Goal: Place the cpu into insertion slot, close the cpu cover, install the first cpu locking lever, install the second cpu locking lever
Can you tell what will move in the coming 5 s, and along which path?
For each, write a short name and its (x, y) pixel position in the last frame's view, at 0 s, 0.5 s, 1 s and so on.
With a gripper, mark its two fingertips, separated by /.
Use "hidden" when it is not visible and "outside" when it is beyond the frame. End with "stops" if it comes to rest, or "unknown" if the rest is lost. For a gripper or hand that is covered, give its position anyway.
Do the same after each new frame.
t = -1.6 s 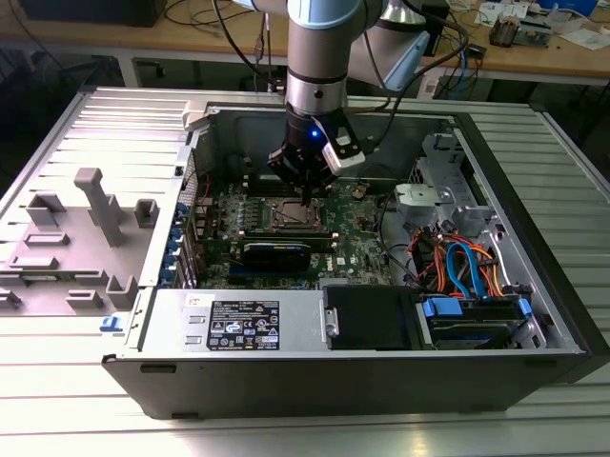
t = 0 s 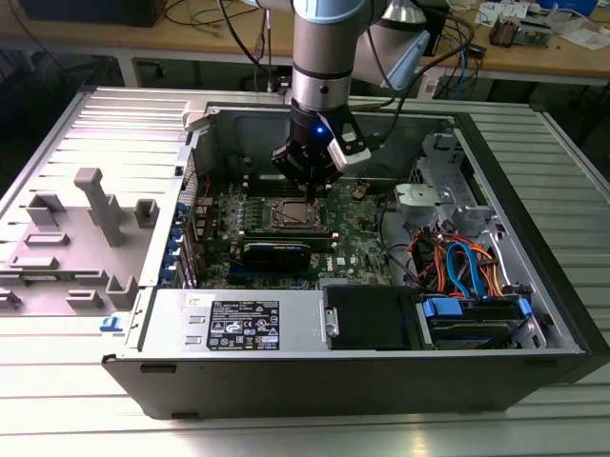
gripper: (309, 200)/(309, 200) (309, 200)/(309, 200) (310, 204)/(309, 204) (310, 200)/(310, 200) (310, 200)/(310, 200) (311, 205)/(310, 205) (311, 210)/(311, 210) (310, 212)/(310, 212) (310, 215)/(310, 215) (308, 216)/(308, 216) (303, 216)/(303, 216)

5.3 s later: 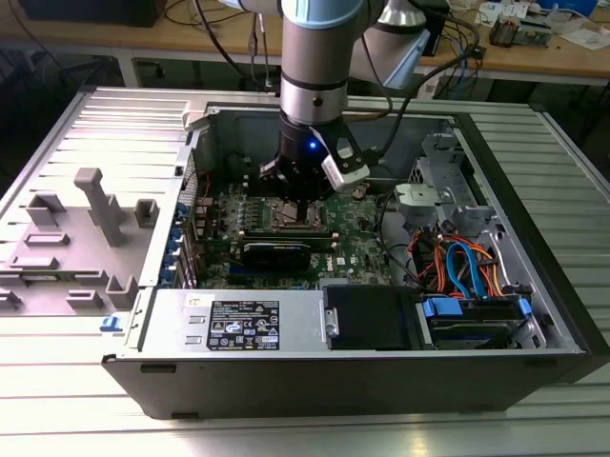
gripper: (301, 216)/(300, 216) (298, 216)/(298, 216) (298, 216)/(298, 216) (298, 218)/(298, 218) (298, 218)/(297, 218) (295, 219)/(295, 219) (294, 220)/(294, 220) (292, 220)/(292, 220) (290, 220)/(290, 220) stops

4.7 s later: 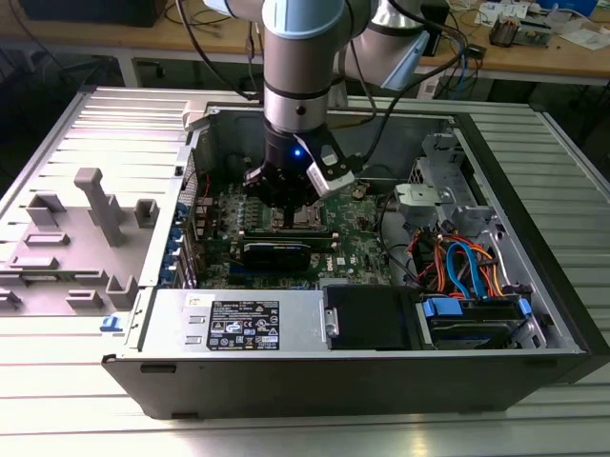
gripper: (288, 222)/(288, 222) (287, 222)/(287, 222) (285, 222)/(284, 222) (282, 222)/(282, 222) (281, 221)/(280, 221) (279, 222)/(278, 222) (277, 222)/(277, 222) (276, 223)/(275, 223) (274, 223)/(274, 223) stops

